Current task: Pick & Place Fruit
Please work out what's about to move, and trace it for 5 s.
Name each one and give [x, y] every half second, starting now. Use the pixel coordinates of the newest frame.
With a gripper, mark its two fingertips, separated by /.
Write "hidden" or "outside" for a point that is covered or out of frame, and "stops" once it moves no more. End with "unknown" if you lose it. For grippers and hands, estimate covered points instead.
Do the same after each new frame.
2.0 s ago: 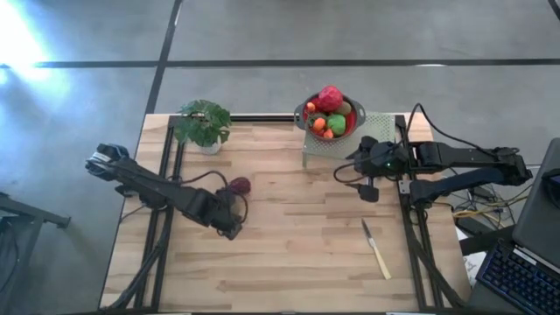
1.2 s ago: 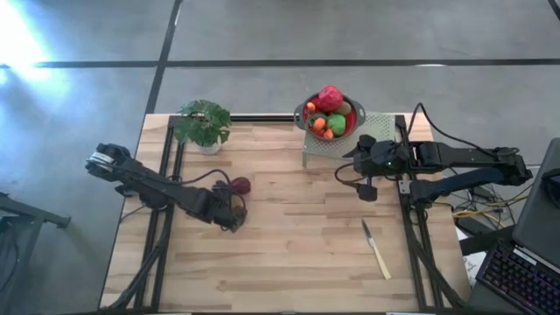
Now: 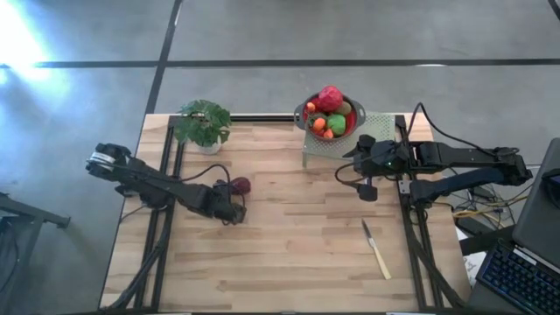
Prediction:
brown kiwi: hidden hidden [264, 206] [286, 196] [301, 188] [309, 184] [316, 179] [319, 178] [320, 179] [325, 180] [336, 153]
robot's left gripper: [223, 205]/[237, 210] [226, 206]/[238, 212] [261, 204]/[267, 217] [284, 187]/[288, 204] [315, 182]/[319, 199] [321, 170]/[326, 187] [321, 167]/[327, 184] [321, 167]/[327, 184] [321, 167]/[327, 186] [318, 165]/[325, 190] [310, 170]/[316, 194]
robot's right gripper: [343, 182]/[343, 158] [341, 182]/[342, 157] [335, 179]/[337, 154] [327, 183]/[328, 159] [322, 193]/[319, 168] [323, 194]/[320, 169] [322, 190]/[320, 166] [321, 184]/[320, 170] [322, 185]/[320, 171] [325, 185]/[324, 172] [338, 162]/[341, 149]

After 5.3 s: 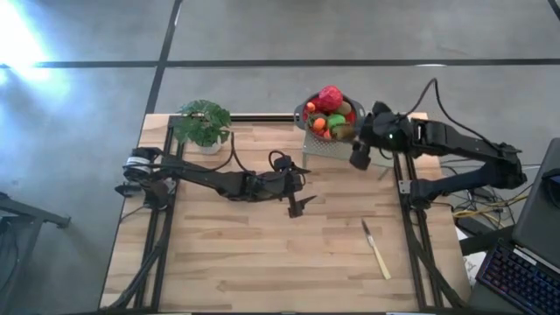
brown kiwi: [343, 132] [348, 116] stops
robot's left gripper: [310, 171]/[316, 194] [310, 171]/[317, 194] [310, 171]/[316, 194] [310, 171]/[316, 194] [310, 171]/[317, 194] [309, 172]/[316, 195] [297, 171]/[302, 195] [263, 170]/[268, 192] [243, 178]/[246, 200] [237, 175]/[240, 197] [237, 179]/[240, 200]
robot's right gripper: [344, 139]/[350, 126] [347, 119]/[354, 108] [346, 117]/[353, 106] [346, 119]/[355, 104] [349, 118]/[360, 100] [355, 118]/[367, 98] [359, 149]/[363, 126] [364, 170]/[364, 148] stops

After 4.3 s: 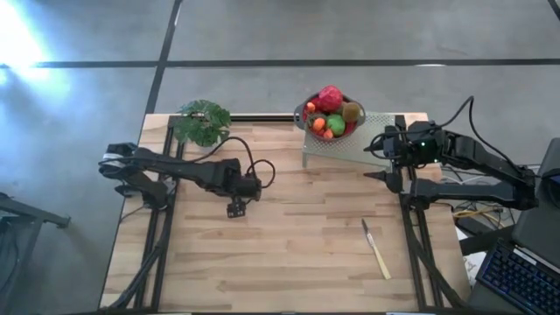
dark red round fruit: hidden hidden hidden hidden hidden [254, 192] [284, 193] [304, 188] [324, 187] [332, 186] [333, 182]
robot's left gripper: [238, 178]/[241, 200] [235, 176]/[239, 197] [237, 179]/[241, 200] [234, 184]/[239, 203] [235, 186]/[238, 201] [246, 193]/[250, 206] [289, 188]/[291, 203] [307, 185]/[310, 201] [331, 181]/[334, 199] [336, 173]/[340, 191] [335, 171]/[339, 190]
robot's right gripper: [364, 174]/[364, 151] [363, 174]/[363, 151] [360, 175]/[361, 153] [359, 175]/[359, 153] [358, 174]/[359, 152] [355, 176]/[355, 155] [351, 188]/[348, 165] [344, 186]/[342, 163] [340, 187]/[337, 164] [342, 189]/[338, 165] [345, 191]/[341, 167]

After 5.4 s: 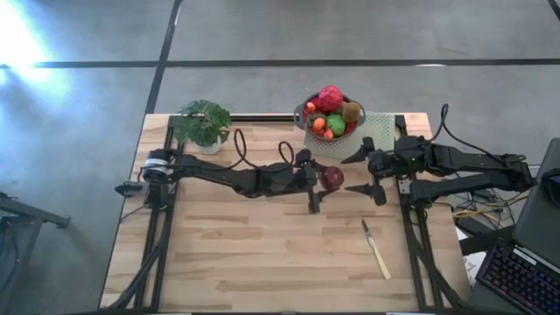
dark red round fruit: [333, 178] [337, 177] [338, 177] [337, 176] [337, 176] [338, 169] [337, 146] [335, 126] [335, 119] [336, 125] [337, 128]
robot's left gripper: [335, 169]/[339, 187] [341, 168]/[345, 186] [341, 167]/[345, 186] [341, 167]/[345, 186] [341, 167]/[345, 189] [334, 168]/[338, 194] [327, 168]/[331, 193] [318, 162]/[323, 188] [312, 159]/[317, 185] stops
robot's right gripper: [346, 190]/[342, 166] [339, 188]/[335, 164] [337, 188]/[333, 164] [336, 184]/[333, 167] [336, 184]/[333, 166] [336, 182]/[334, 164] [334, 153]/[339, 136] [328, 131]/[336, 117] [327, 125]/[337, 111] [326, 123]/[339, 107] [326, 121]/[339, 105]

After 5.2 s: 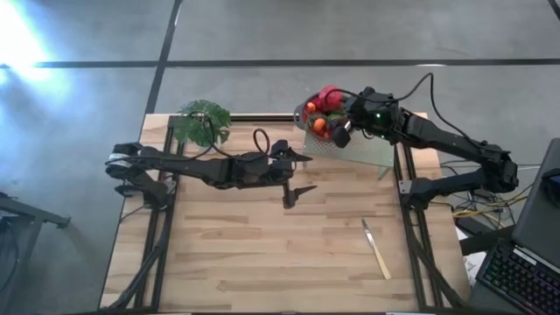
robot's left gripper: [312, 159]/[317, 185] [299, 155]/[303, 183] [272, 145]/[275, 175] [252, 148]/[255, 176] [240, 159]/[242, 185] [230, 165]/[232, 190] [226, 170]/[227, 194] [227, 179]/[226, 201] stops
robot's right gripper: [326, 119]/[339, 101] [331, 131]/[339, 115] [348, 173]/[351, 163] [362, 201]/[365, 195] [368, 217]/[369, 216] [382, 237]/[382, 237] [387, 255]/[387, 255] [383, 269]/[386, 267] [380, 273]/[388, 267] [379, 274]/[387, 268] [380, 274]/[383, 271]

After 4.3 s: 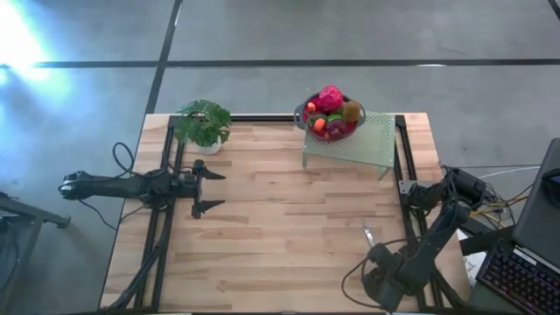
knife with cream handle: [376, 249] [373, 250] [369, 252] [375, 243] [379, 207] [384, 180] [379, 167] [375, 154] [373, 146] [372, 142] [373, 141]
robot's right gripper: [379, 273]/[388, 266] [379, 275]/[385, 270] [381, 274]/[383, 272] [381, 259]/[384, 257] [388, 230]/[390, 229] [388, 202]/[392, 201] [384, 188]/[388, 187] [376, 178]/[379, 177] [376, 169]/[379, 169] [373, 162]/[377, 162] [372, 159]/[376, 159]

